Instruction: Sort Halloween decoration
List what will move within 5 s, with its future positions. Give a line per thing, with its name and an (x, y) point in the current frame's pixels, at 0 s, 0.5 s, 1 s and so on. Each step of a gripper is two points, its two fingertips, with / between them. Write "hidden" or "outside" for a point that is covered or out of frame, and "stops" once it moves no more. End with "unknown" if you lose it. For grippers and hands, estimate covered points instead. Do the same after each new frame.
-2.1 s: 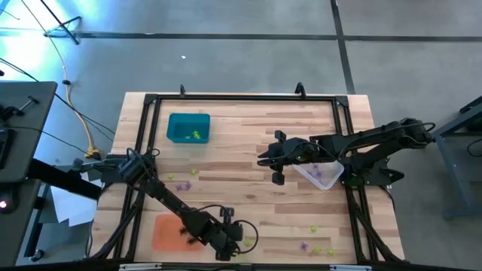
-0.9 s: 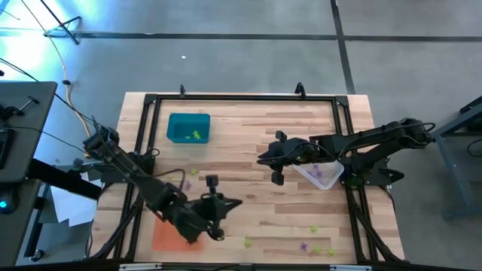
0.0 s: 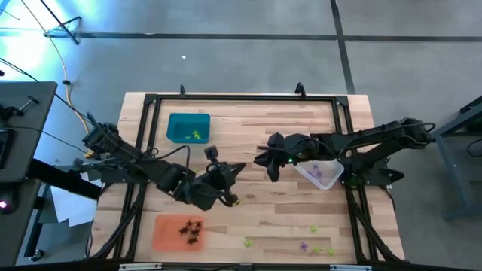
purple toy spider: (248, 164) (248, 164) (248, 164) (248, 165) (248, 165) (247, 164) (246, 162) (244, 160) (286, 145) hidden hidden
robot's left gripper: (245, 163)/(245, 163) (245, 164)/(245, 164) (246, 161)/(246, 161) (247, 165)/(247, 165) (247, 164)/(247, 164) (250, 163)/(250, 163) (251, 162)/(251, 162) (250, 160)/(251, 165) (236, 146)/(239, 154) (228, 152)/(231, 160) (228, 153)/(231, 160)
robot's right gripper: (254, 162)/(255, 160) (253, 163)/(253, 160) (246, 167)/(248, 164) (242, 166)/(243, 162) (240, 167)/(241, 163) (239, 168)/(240, 163) (240, 166)/(240, 166) (240, 165)/(240, 165) (285, 144)/(285, 144) (319, 168)/(319, 168) (312, 168)/(316, 165)

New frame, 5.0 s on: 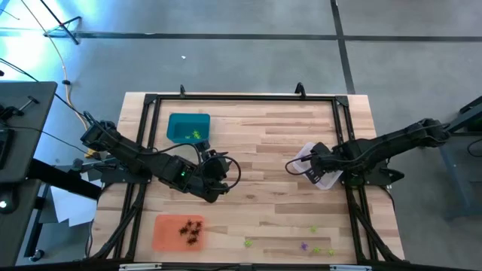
robot's left gripper: (228, 153)/(231, 160) (228, 155)/(231, 162) (228, 156)/(232, 163) (228, 156)/(232, 163) (229, 166)/(231, 174) (228, 171)/(230, 178) stops
robot's right gripper: (312, 168)/(316, 165) (304, 183)/(308, 180) (300, 211)/(302, 209) (304, 238)/(305, 235) (303, 251)/(305, 248) (304, 249)/(305, 246) (299, 247)/(300, 244) (302, 248)/(305, 241) (305, 243)/(308, 238) (306, 238)/(306, 238) (306, 214)/(306, 214)

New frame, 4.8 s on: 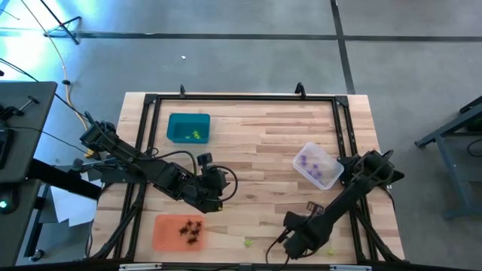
robot's right gripper: (304, 227)/(304, 227) (307, 194)/(307, 194) (324, 170)/(324, 170) (319, 172)/(323, 169) (307, 180)/(308, 178) (308, 219)/(311, 217) (312, 232)/(318, 227) (313, 231)/(319, 226) (317, 227)/(318, 226) (314, 221)/(314, 221) (284, 204)/(284, 204)

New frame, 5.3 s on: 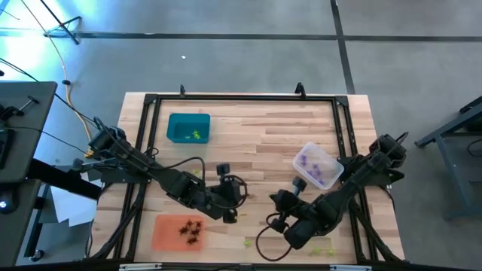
green toy spider: (270, 195) (259, 189) (254, 187) (254, 186) (256, 185) (257, 184) (257, 183) (257, 181) hidden hidden hidden
robot's left gripper: (247, 185)/(248, 193) (252, 184)/(253, 193) (254, 188)/(255, 196) (255, 183)/(256, 191) (255, 183)/(256, 191) (256, 177)/(257, 185) (257, 176)/(258, 181) (257, 179)/(257, 179) (244, 162)/(244, 162) (199, 129)/(199, 129) (192, 127)/(192, 128)
robot's right gripper: (271, 195)/(271, 195) (261, 190)/(261, 190) (257, 186)/(257, 186) (256, 189)/(256, 189) (259, 187)/(259, 187) (260, 185)/(260, 185) (260, 185)/(260, 185) (260, 187)/(260, 186) (265, 193)/(268, 184) (287, 193)/(291, 186) (288, 193)/(292, 186)

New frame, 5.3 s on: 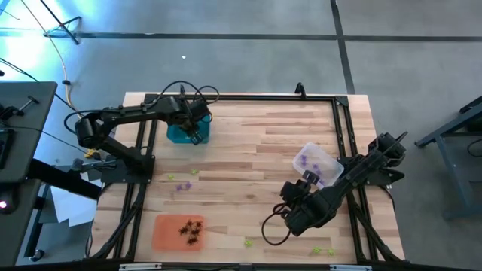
green toy spider: (194, 172) hidden hidden hidden hidden hidden hidden hidden hidden hidden (196, 125)
robot's left gripper: (191, 126)/(193, 129) (205, 164)/(206, 168) (194, 172)/(196, 177) (192, 170)/(195, 175) (190, 169)/(193, 173) (194, 168)/(198, 173) (195, 171)/(196, 173) (195, 171)/(195, 171) (194, 159)/(194, 159) (190, 129)/(190, 129) (187, 122)/(191, 126)
robot's right gripper: (288, 193)/(292, 186) (291, 198)/(295, 191) (294, 204)/(297, 196) (290, 208)/(293, 200) (287, 211)/(290, 203) stops

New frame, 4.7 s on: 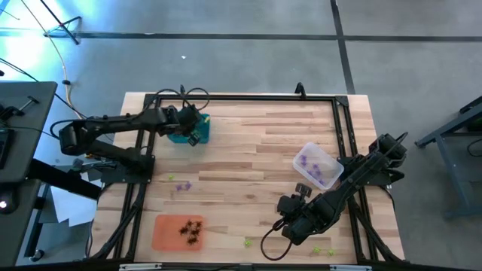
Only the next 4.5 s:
robot's left gripper: (189, 125)/(191, 126) (188, 130)/(192, 135) (169, 165)/(174, 169) (168, 173)/(173, 179) (166, 174)/(172, 181) (168, 173)/(174, 179) (171, 177)/(172, 178) (172, 170)/(172, 170) (185, 135)/(185, 135) (186, 127)/(188, 128)

